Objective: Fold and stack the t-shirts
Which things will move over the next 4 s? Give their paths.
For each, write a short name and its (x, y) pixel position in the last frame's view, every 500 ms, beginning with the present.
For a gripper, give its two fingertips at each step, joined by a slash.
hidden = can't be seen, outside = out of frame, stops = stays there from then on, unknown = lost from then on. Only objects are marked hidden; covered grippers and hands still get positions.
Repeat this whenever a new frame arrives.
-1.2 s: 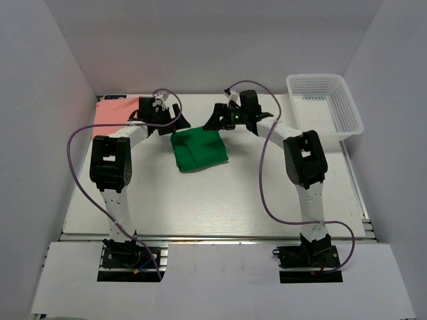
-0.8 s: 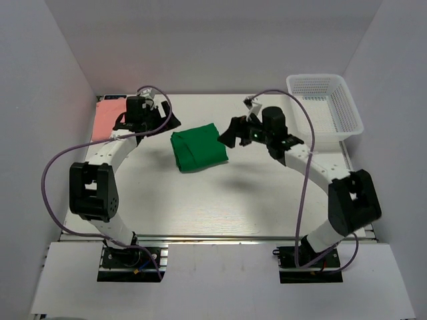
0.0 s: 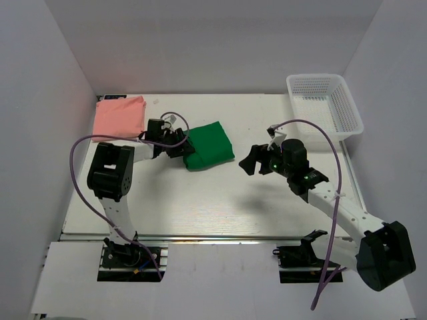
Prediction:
folded green t-shirt: (207, 146) (195, 136) (172, 120) (151, 112) (132, 113) (120, 115) stops
robot's left gripper: (187, 154)/(195, 151) (192, 152)/(192, 152) (172, 109)/(172, 109) (146, 107)/(146, 107) (118, 98)/(118, 98) (92, 107)/(109, 113) (89, 102)/(109, 104) (134, 120)/(151, 118) (157, 162)/(177, 161)
robot's right gripper: (240, 163)/(256, 159) (242, 163)/(258, 159) (244, 164)/(262, 160) (243, 168)/(261, 164) (236, 163)/(252, 159) (230, 157)/(246, 153) (229, 157)/(244, 154) (236, 164)/(252, 161) (253, 183)/(270, 181)

